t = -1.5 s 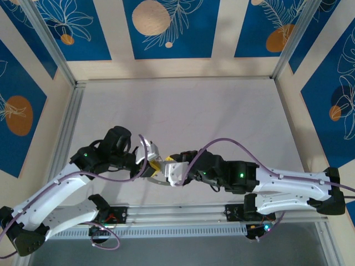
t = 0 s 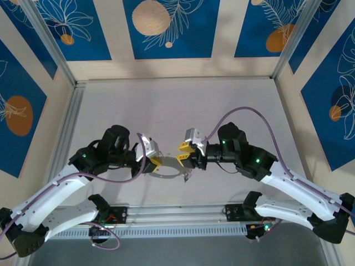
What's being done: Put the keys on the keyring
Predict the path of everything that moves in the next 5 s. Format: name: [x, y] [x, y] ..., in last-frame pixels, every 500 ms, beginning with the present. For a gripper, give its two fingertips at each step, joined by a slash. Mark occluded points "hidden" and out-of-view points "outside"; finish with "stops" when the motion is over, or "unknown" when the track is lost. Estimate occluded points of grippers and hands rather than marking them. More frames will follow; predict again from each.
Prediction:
robot's right gripper: [176, 157]/[178, 149] [170, 158]/[171, 151] [168, 155]/[168, 151] [166, 156]/[166, 155] [166, 155]/[166, 155] [167, 156]/[167, 156] [170, 155]/[170, 155] [169, 159]/[169, 159] [171, 157]/[171, 156] [182, 151]/[182, 150] [183, 159]/[186, 149]

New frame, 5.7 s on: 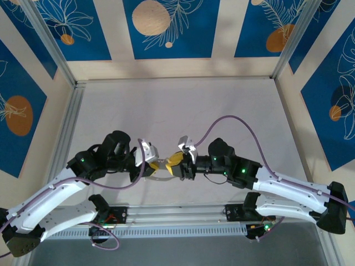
robot's right gripper: [167, 165]/[169, 160] [166, 159]/[168, 156] [167, 155]/[168, 153] [163, 160]/[164, 158] [163, 160]/[163, 160] [168, 158]/[168, 157] [168, 164]/[169, 158] [165, 162]/[166, 159] [165, 161]/[165, 161] [167, 158]/[167, 158] [169, 151]/[169, 150]

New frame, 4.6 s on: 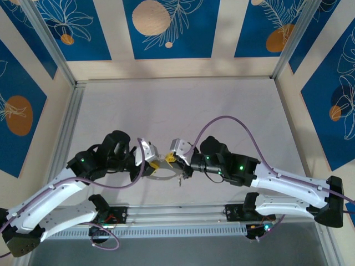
metal keyring plate with keys: [164, 170] [163, 168] [162, 167] [161, 166] [163, 169] [165, 172] [165, 175] [166, 179] [167, 177] [167, 176] [168, 175]
robot's left gripper: [157, 166]/[158, 168] [158, 163]/[158, 165] [156, 166]/[156, 168] [154, 162]/[154, 164] [157, 162]/[157, 164] [157, 168]/[157, 169] [157, 172]/[158, 174] [158, 174]/[158, 176] [157, 172]/[158, 173] [159, 171]/[159, 173] [161, 169]/[162, 171]
robot's right gripper: [167, 157]/[167, 157] [168, 151]/[168, 151] [164, 155]/[164, 155] [161, 150]/[161, 150] [166, 151]/[166, 150] [185, 145]/[187, 139] [180, 159]/[183, 143] [172, 169]/[168, 156] [176, 173]/[174, 163] [173, 175]/[173, 170] [175, 170]/[175, 168]

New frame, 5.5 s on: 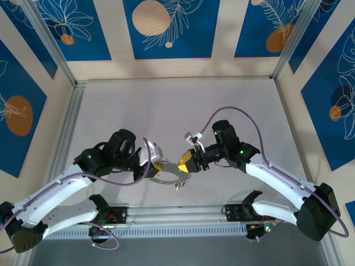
metal keyring plate with keys: [168, 173] [168, 174] [167, 174] [166, 175] [167, 171] [168, 164] [169, 158] [172, 146] stops
robot's left gripper: [161, 168]/[161, 169] [160, 168]/[160, 170] [159, 169]/[160, 170] [158, 169]/[159, 171] [159, 168]/[159, 170] [152, 150]/[160, 169] [143, 134]/[155, 156] [158, 136]/[162, 146] [176, 140]/[178, 148] [177, 139]/[178, 144] [176, 138]/[176, 139]
robot's right gripper: [179, 167]/[179, 164] [178, 168]/[178, 165] [178, 169]/[178, 166] [178, 169]/[178, 167] [179, 166]/[179, 165] [176, 155]/[176, 155] [173, 150]/[173, 150] [179, 136]/[179, 136] [177, 134]/[177, 134] stops

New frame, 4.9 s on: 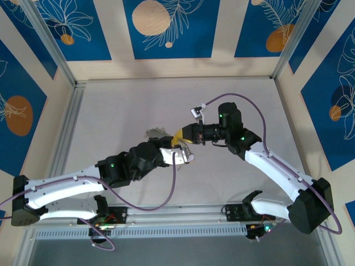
metal keyring plate with keys: [169, 145] [170, 144] [171, 145] [173, 151] [175, 156] [175, 150] [172, 147] [170, 145] [166, 142] [163, 141] [160, 145]
robot's left gripper: [176, 138]/[176, 139] [176, 138]/[176, 138] [160, 138]/[162, 141] [154, 133]/[164, 156] [159, 141]/[163, 152] [160, 149]/[161, 150] [155, 148]/[156, 149] [153, 146]/[154, 148] [151, 144]/[151, 145] [149, 143]/[150, 145] [148, 147]/[149, 148]
robot's right gripper: [176, 136]/[176, 136] [176, 135]/[176, 135] [177, 138]/[177, 138] [178, 143]/[178, 143] [176, 147]/[176, 147] [172, 142]/[172, 142] [168, 144]/[168, 144] [168, 142]/[168, 142] [171, 149]/[173, 145] [170, 154]/[173, 148] [168, 158]/[169, 153]

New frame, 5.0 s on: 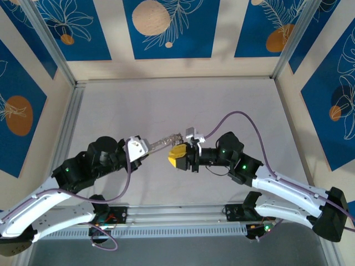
metal keyring plate with keys: [160, 145] [160, 146] [161, 147] [161, 147] [160, 145] [160, 144] [160, 144] [160, 144] [160, 144] [161, 149] [163, 156]
robot's left gripper: [148, 146]/[149, 148] [150, 148]/[150, 149] [150, 149]/[151, 150] [150, 149]/[151, 150] [149, 148]/[150, 149] [149, 147]/[150, 149] [149, 146]/[149, 148] [149, 146]/[149, 147] [148, 146]/[149, 148] [150, 145]/[159, 165] [140, 141]/[146, 154]
robot's right gripper: [169, 158]/[169, 153] [162, 158]/[163, 154] [165, 153]/[168, 146] [166, 149]/[169, 141] [164, 147]/[168, 141] [164, 145]/[167, 139] [163, 145]/[165, 141] [162, 142]/[164, 139] [162, 140]/[162, 140] [167, 140]/[167, 140] [167, 146]/[167, 145]

